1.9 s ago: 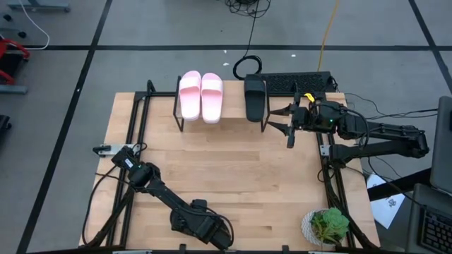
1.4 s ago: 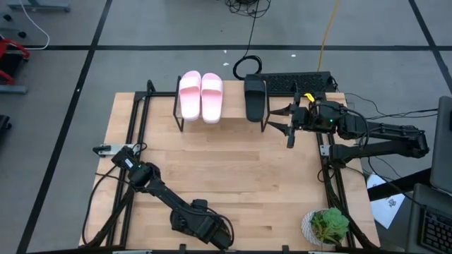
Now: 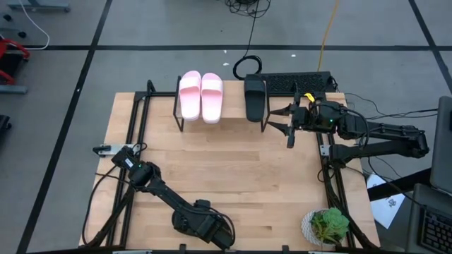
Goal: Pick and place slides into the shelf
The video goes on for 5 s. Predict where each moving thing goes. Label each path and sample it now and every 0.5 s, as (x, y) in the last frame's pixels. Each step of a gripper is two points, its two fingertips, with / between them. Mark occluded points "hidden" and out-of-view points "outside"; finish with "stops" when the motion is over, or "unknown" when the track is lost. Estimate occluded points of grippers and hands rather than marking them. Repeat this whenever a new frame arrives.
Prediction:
black slide sandal: (197, 226) (198, 226) (199, 226) (200, 226) (201, 225) (201, 225) (201, 224) (201, 224) (200, 216) (201, 182) (212, 128)
robot's left gripper: (189, 223)/(206, 226) (190, 222)/(208, 225) (190, 222)/(208, 223) (192, 219)/(209, 222) (187, 215)/(204, 218) (191, 212)/(203, 215) (195, 211)/(201, 213) (197, 214)/(198, 214) (200, 212)/(200, 212) (211, 175)/(211, 175) (214, 111)/(214, 111)
robot's right gripper: (267, 121)/(268, 113) (267, 121)/(268, 113) (267, 121)/(268, 113) (267, 121)/(268, 113) (267, 121)/(268, 113) (267, 121)/(268, 113) (267, 121)/(268, 113) (267, 121)/(268, 113) (267, 121)/(268, 113) (267, 121)/(268, 112) (266, 112)/(269, 104)

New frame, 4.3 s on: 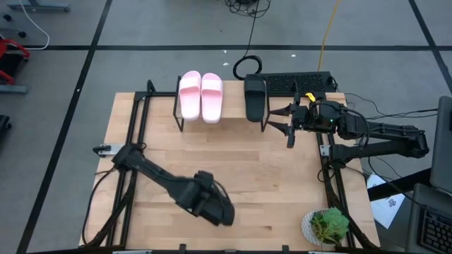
black slide sandal: (197, 204) (208, 150) (216, 101) (221, 84) (232, 77) (237, 81) (236, 87) (235, 91) (235, 94) stops
robot's left gripper: (206, 196)/(206, 196) (214, 136)/(214, 136) (213, 87)/(213, 87) (217, 73)/(217, 73) (231, 65)/(231, 65) (236, 71)/(236, 71) (235, 75)/(235, 75) (233, 77)/(233, 77) (234, 82)/(234, 82) (234, 83)/(234, 83) (236, 86)/(236, 86)
robot's right gripper: (267, 121)/(268, 113) (267, 114)/(269, 107) (271, 98)/(276, 92) (286, 77)/(293, 72) (289, 71)/(297, 67) (291, 68)/(299, 64) (287, 69)/(294, 65) stops

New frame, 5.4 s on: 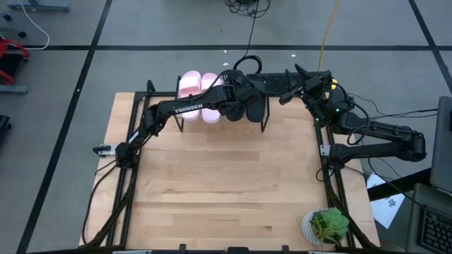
robot's left gripper: (236, 86)/(236, 86) (236, 88)/(236, 88) (237, 88)/(237, 89) (238, 86)/(239, 90) (239, 86)/(240, 92) (240, 86)/(240, 92) (241, 83)/(241, 89) (242, 85)/(242, 92) (202, 85)/(207, 92) (155, 104)/(158, 112) (147, 131)/(146, 138)
robot's right gripper: (286, 69)/(294, 65) (286, 69)/(294, 65) (286, 69)/(294, 65) (286, 69)/(294, 65) (286, 69)/(294, 65) (286, 69)/(294, 65) (286, 70)/(294, 66) (287, 70)/(295, 66) (305, 66)/(313, 62) (339, 68)/(345, 65) (325, 92)/(329, 87)

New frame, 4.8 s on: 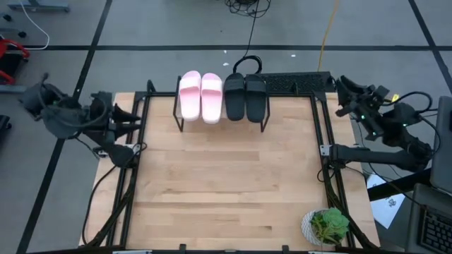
robot's left gripper: (144, 121)/(145, 128) (156, 152)/(154, 159) (166, 153)/(165, 159) (172, 147)/(171, 153) (171, 146)/(169, 152) (177, 151)/(176, 156) stops
robot's right gripper: (336, 79)/(340, 76) (318, 100)/(322, 95) (327, 98)/(331, 92) (318, 108)/(321, 101) (307, 114)/(310, 107) (299, 122)/(302, 117) (289, 128)/(292, 123) (288, 129)/(291, 124) (287, 127)/(291, 123) (280, 145)/(282, 139) (279, 149)/(279, 143)

